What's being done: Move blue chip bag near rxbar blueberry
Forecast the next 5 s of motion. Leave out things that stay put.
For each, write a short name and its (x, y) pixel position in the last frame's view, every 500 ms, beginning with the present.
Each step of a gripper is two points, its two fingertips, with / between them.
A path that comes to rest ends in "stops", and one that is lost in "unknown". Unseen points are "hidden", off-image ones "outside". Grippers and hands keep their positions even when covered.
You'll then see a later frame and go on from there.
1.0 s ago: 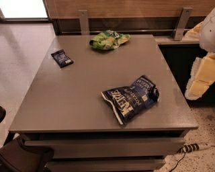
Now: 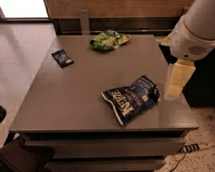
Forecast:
blue chip bag: (131, 99) (131, 99) (131, 99) (131, 97) (132, 94) (135, 92) (136, 92) (130, 83) (115, 70) (98, 64) (83, 63)
robot gripper with yellow fingers: (171, 99)/(162, 44) (152, 105)/(142, 57) (143, 112)/(132, 69) (139, 108)/(132, 76) (137, 101)/(133, 83) (136, 97)/(134, 87) (136, 96)/(134, 88) (131, 86)/(129, 79) (116, 73)/(114, 66) (99, 67)/(97, 61) (85, 65)/(83, 59)

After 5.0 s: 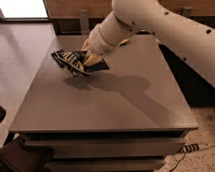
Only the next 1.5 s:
blue chip bag: (83, 63) (74, 65) (71, 66) (70, 67)
robot gripper with yellow fingers: (85, 65)/(83, 59) (77, 67)/(75, 61) (74, 68)/(72, 62) (73, 69)/(71, 63)

